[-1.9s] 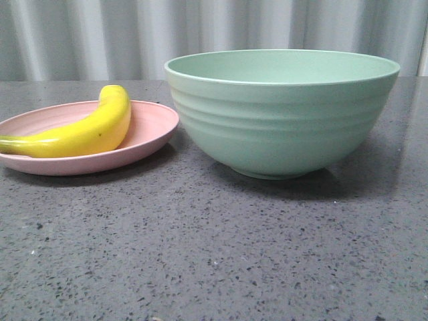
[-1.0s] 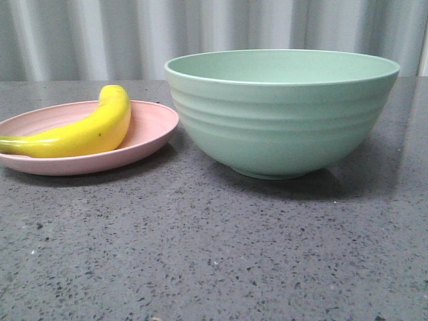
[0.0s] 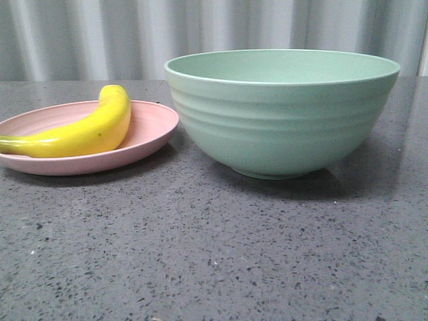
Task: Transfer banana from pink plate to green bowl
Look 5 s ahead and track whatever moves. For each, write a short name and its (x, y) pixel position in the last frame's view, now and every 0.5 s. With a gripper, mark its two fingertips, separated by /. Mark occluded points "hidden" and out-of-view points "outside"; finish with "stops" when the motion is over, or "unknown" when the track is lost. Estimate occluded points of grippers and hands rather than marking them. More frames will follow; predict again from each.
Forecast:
yellow banana: (79, 130) (79, 130) (79, 130) (79, 130) (79, 130) (79, 130) (79, 130) (79, 130) (78, 129) (78, 116) (99, 82)
left black gripper: outside outside outside outside outside outside outside outside (110, 137)/(88, 121) (112, 126)/(93, 110) (138, 89)/(119, 74)

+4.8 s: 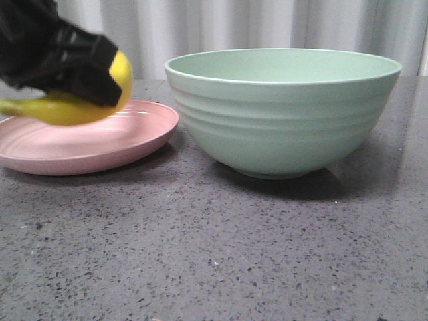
yellow banana: (80, 96) (127, 63) (177, 46) (200, 50) (231, 24) (263, 26) (277, 69) (274, 89) stops
left black gripper: (116, 103)/(98, 88) (171, 67)/(150, 53) (229, 50)/(207, 35) (255, 55)/(233, 39) outside outside outside outside outside outside outside
right black gripper: outside outside (296, 15)/(257, 5) (287, 34)/(251, 20) outside outside (325, 18)/(278, 9) (319, 25)/(274, 9) outside outside outside

